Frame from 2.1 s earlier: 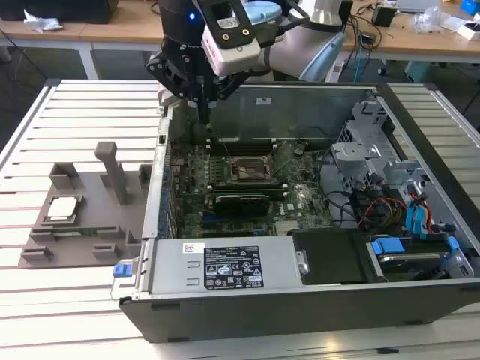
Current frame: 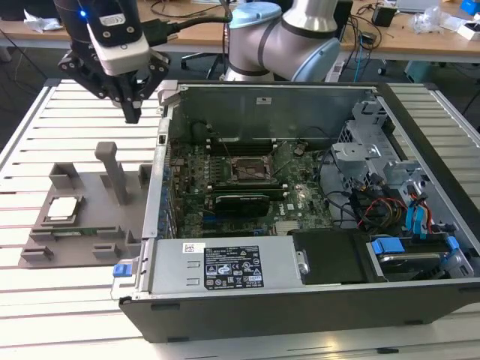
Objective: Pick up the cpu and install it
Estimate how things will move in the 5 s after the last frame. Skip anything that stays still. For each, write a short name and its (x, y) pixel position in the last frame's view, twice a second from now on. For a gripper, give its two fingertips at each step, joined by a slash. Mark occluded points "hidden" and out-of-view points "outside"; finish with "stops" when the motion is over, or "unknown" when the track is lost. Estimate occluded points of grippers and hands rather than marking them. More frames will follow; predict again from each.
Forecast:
gripper: (142, 123)/(142, 123) (131, 123)/(130, 123) (122, 123)/(122, 123) (113, 123)/(112, 123) (104, 124)/(104, 124) (95, 124)/(94, 124) (85, 124)/(85, 124) (75, 124)/(74, 124) (63, 124)/(63, 124) (54, 124)/(53, 124) (43, 124)/(43, 124)

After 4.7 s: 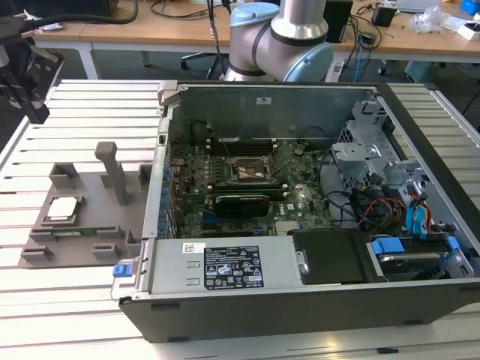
gripper: (50, 124)/(49, 124) (39, 124)/(39, 124) (30, 124)/(30, 124) (21, 125)/(21, 125) (19, 125)/(18, 125) (19, 125)/(18, 125) (19, 125)/(18, 125) (25, 125)/(12, 124) (37, 123)/outside (37, 125)/outside (41, 132)/(0, 131)

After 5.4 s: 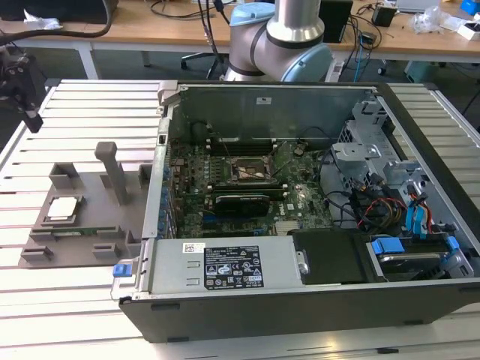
gripper: (42, 133)/(1, 134) (44, 136)/(2, 137) (45, 138)/(4, 140) (46, 140)/(5, 141) (48, 142)/(7, 143) (49, 144)/(8, 146) (51, 147)/(11, 149) (52, 149)/(12, 151) (53, 151)/(14, 153) (54, 153)/(15, 155) (55, 155)/(16, 157)

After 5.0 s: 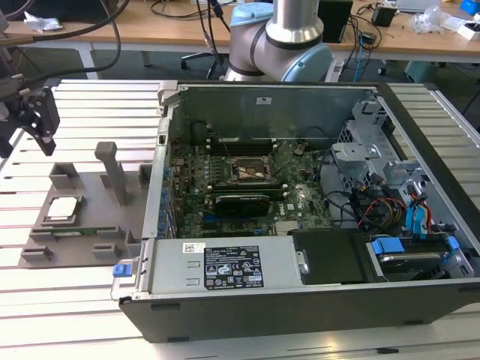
gripper: (55, 155)/(16, 157) (56, 157)/(17, 158) (57, 159)/(19, 161) (59, 162)/(21, 163) (60, 163)/(22, 165) (60, 165)/(23, 166) (62, 167)/(24, 168) (62, 168)/(25, 170) (63, 169)/(26, 171) stops

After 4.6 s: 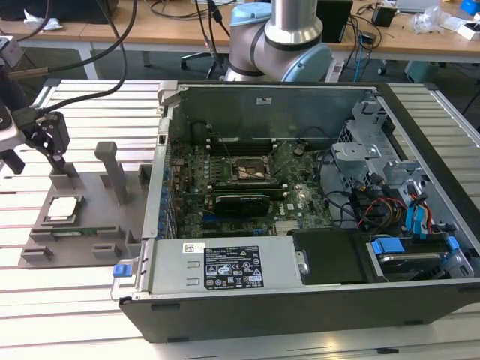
gripper: (64, 171)/(27, 173) (65, 172)/(28, 174) (65, 173)/(29, 175) (66, 175)/(30, 177) (67, 176)/(31, 178) (68, 177)/(32, 179) (68, 179)/(33, 180) (69, 180)/(34, 182) (70, 181)/(35, 183) stops

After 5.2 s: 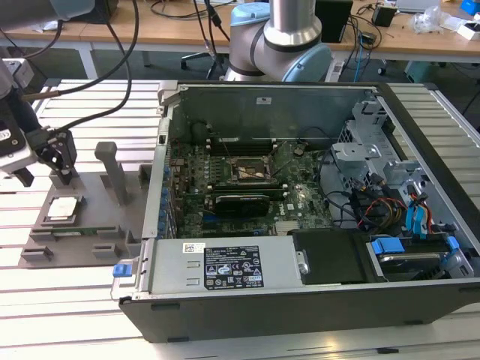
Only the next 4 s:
gripper: (71, 183)/(36, 185) (72, 185)/(38, 187) (72, 191)/(37, 193) (74, 194)/(40, 197) (77, 199)/(44, 201) (80, 203)/(47, 205) (82, 206)/(50, 209) (83, 210)/(52, 212) (84, 210)/(52, 212)

